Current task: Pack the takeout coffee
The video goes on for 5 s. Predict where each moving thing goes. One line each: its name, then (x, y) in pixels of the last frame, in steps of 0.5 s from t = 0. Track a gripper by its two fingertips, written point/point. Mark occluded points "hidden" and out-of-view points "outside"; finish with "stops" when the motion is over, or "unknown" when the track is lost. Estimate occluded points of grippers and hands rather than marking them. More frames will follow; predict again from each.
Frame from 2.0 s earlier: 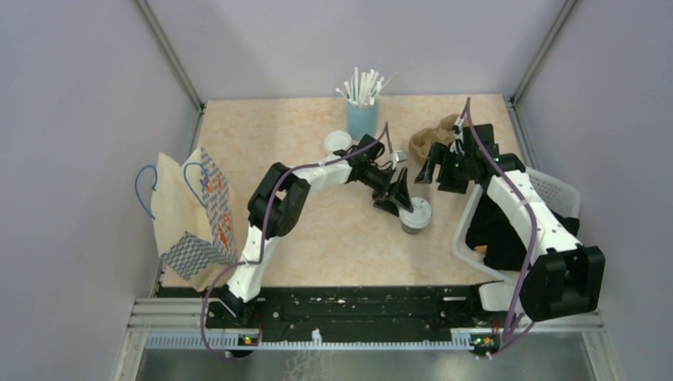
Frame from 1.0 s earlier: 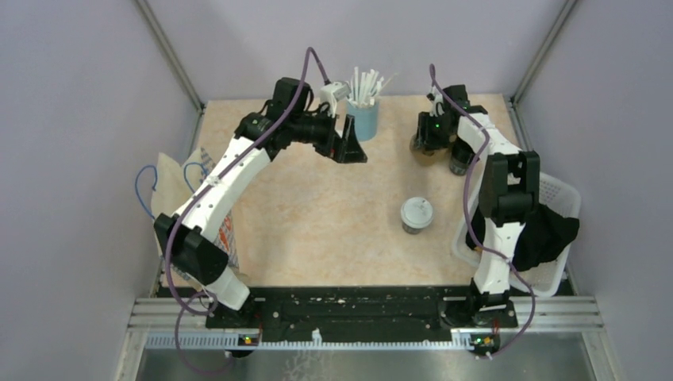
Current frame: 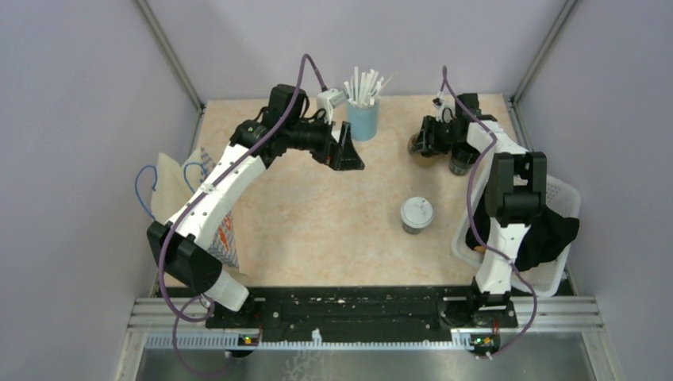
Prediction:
checkered paper bag with blue handles: (197, 221) (197, 221) (197, 221) (197, 221) (197, 221) (197, 221) (197, 221) (197, 221) (198, 221) (216, 221) (272, 216)
brown cardboard cup carrier: (439, 139) (437, 139) (436, 139) (439, 135) (442, 120) (440, 107) (422, 118) (417, 120) stops
robot's left gripper: (346, 155)/(364, 165) (346, 153)/(364, 164) (347, 153)/(365, 164) (347, 153)/(365, 164) (338, 150)/(360, 157) (254, 128)/(289, 126) (201, 145)/(239, 132) (196, 167)/(229, 153) (208, 170)/(222, 165) (250, 155)/(250, 155) (335, 187)/(335, 187)
robot's right gripper: (411, 152)/(420, 154) (413, 152)/(419, 153) (416, 153)/(417, 153) (419, 145)/(421, 146) (417, 130)/(419, 130) (417, 114)/(419, 114) (400, 131)/(401, 131) (395, 133)/(397, 133) stops

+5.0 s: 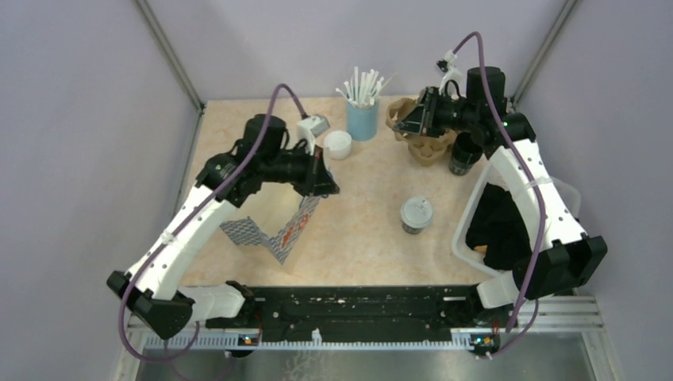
checkered paper bag with blue handles: (276, 216) (308, 221) (328, 217) (328, 216) (328, 216) (330, 213) (346, 198) (345, 192) (345, 191) stops
brown cardboard cup carrier: (415, 116) (414, 101) (413, 99) (412, 100) (411, 101) (405, 103) (390, 110) (367, 116) (345, 150) (338, 165) (342, 168)
robot's left gripper: (339, 189)/(339, 189) (374, 191)/(374, 191) (378, 177)/(385, 186) (321, 177)/(346, 183) (286, 196)/(310, 189) (310, 173)/(310, 173) (330, 151)/(330, 151) (319, 136)/(340, 144) (306, 175)/(323, 173) (311, 176)/(315, 175) (318, 175)/(318, 175)
robot's right gripper: (395, 128)/(396, 129) (395, 115)/(396, 115) (395, 112)/(396, 112) (394, 113)/(395, 113) (393, 113)/(394, 114) (388, 117)/(389, 117) (380, 127)/(380, 127) (369, 139)/(369, 139) (351, 166)/(350, 167) (338, 173)/(338, 174) (336, 173)/(336, 173)

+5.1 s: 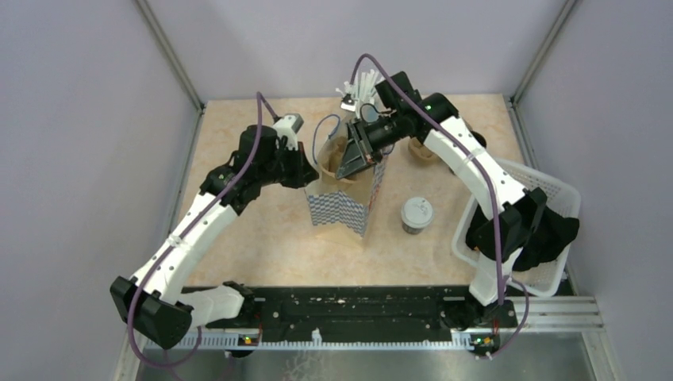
brown cardboard cup carrier: (343, 168) (346, 174) (350, 180) (351, 185) (348, 189) (346, 192) stops
robot's left gripper: (318, 174)/(318, 174) (318, 174)/(318, 174) (319, 174)/(319, 174) (319, 174)/(319, 174) (320, 174)/(320, 174) (310, 173)/(310, 173) (305, 180)/(308, 180) stops
robot's right gripper: (336, 179)/(337, 179) (338, 186)/(338, 186) (339, 191)/(340, 191) (334, 195)/(352, 184) (359, 131)/(391, 122) (422, 159)/(457, 159) (403, 209)/(433, 205) (406, 213)/(434, 207) stops

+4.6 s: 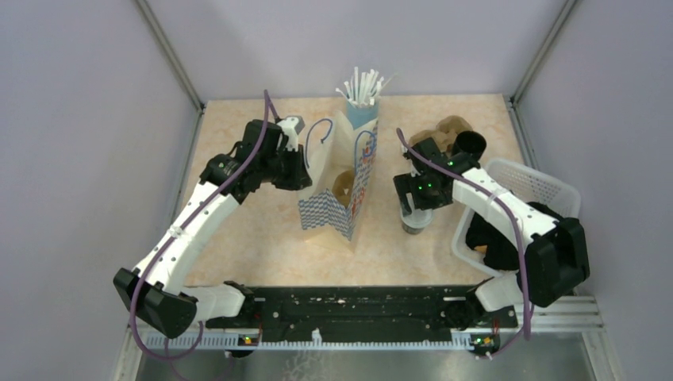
dark coffee cup with white lid: (416, 215) (416, 215) (418, 214) (419, 210) (422, 190) (420, 174) (417, 161) (414, 158) (413, 161) (413, 165) (413, 159)
robot's left gripper: (308, 181)/(311, 182) (309, 181)/(312, 181) (308, 180)/(313, 181) (305, 180)/(318, 181) (307, 176)/(319, 177) (315, 176)/(321, 175) (309, 182)/(311, 181) (288, 171)/(313, 167) (304, 94)/(331, 109) (327, 113)/(341, 127) (333, 130)/(339, 138)
robot's right gripper: (405, 214)/(431, 208) (406, 214)/(432, 208) (407, 214)/(432, 207) (409, 212)/(432, 206) (413, 189)/(439, 184) (415, 169)/(441, 164) (413, 163)/(439, 158) (411, 160)/(436, 154) (409, 165)/(434, 159) stops

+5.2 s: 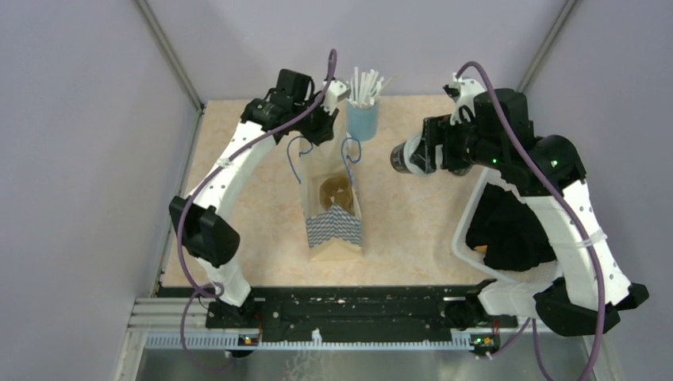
checkered paper bag with blue handles: (332, 197) (324, 206) (317, 210) (311, 203) (317, 206) (318, 189) (320, 175) (320, 179) (321, 184) stops
brown cardboard cup carrier: (335, 202) (326, 214) (318, 220) (313, 213) (318, 211) (324, 191) (328, 174) (329, 181) (330, 189) (332, 192) (327, 197)
dark coffee cup with white lid: (413, 156) (394, 156) (379, 158) (369, 163) (342, 179) (341, 186) (340, 191) (337, 193) (337, 198) (343, 201) (333, 185)
robot's left gripper: (331, 135)/(332, 137) (315, 145)/(315, 145) (303, 153)/(303, 153) (282, 153)/(282, 153) (287, 169)/(287, 169) (298, 154)/(298, 154) (301, 135)/(301, 135) (303, 139)/(303, 139) (303, 141)/(303, 141) (304, 144)/(304, 144) (298, 150)/(298, 150)
robot's right gripper: (413, 158)/(438, 152) (396, 157)/(418, 150) (385, 160)/(404, 150) (382, 163)/(399, 153) (342, 185)/(357, 170) (327, 199)/(345, 181) (342, 198)/(359, 179) (333, 194)/(348, 173) (333, 199)/(346, 177) (346, 202)/(359, 180) (334, 200)/(349, 179)

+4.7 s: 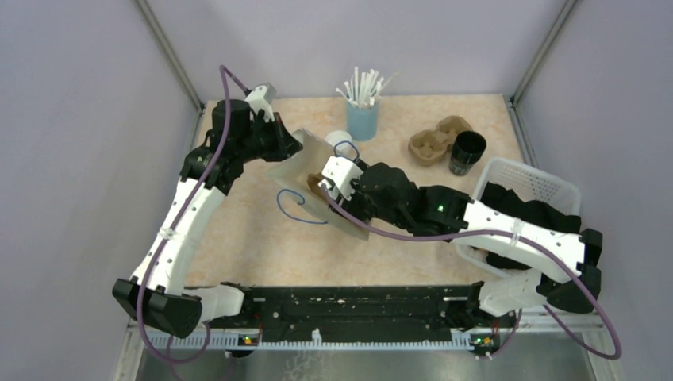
checkered paper bag with blue handles: (322, 185) (320, 192) (320, 193) (322, 193) (326, 189) (332, 182) (332, 177) (322, 171) (325, 171) (340, 176) (356, 182)
brown cardboard cup carrier: (331, 192) (323, 201) (321, 206) (322, 207) (322, 204) (323, 197) (329, 191) (323, 184) (324, 182) (341, 186) (359, 190)
dark coffee cup with white lid: (341, 199) (326, 174) (330, 143) (346, 131) (357, 134) (363, 137) (368, 139) (363, 131) (362, 123) (372, 122) (381, 120)
robot's left gripper: (301, 145)/(301, 145) (285, 153)/(285, 153) (285, 149)/(288, 148) (250, 157)/(283, 145) (278, 191)/(298, 173) (298, 180)/(301, 177) (306, 143)/(306, 143) (287, 151)/(287, 151) (295, 154)/(295, 154) (322, 159)/(322, 159) (344, 162)/(344, 162)
robot's right gripper: (343, 204)/(355, 181) (326, 194)/(343, 173) (338, 143)/(360, 128) (354, 141)/(377, 126) (362, 149)/(385, 135) (372, 149)/(394, 136) (372, 153)/(395, 139) (372, 144)/(395, 131) (353, 144)/(374, 125) (355, 145)/(376, 126) (390, 135)/(413, 118)

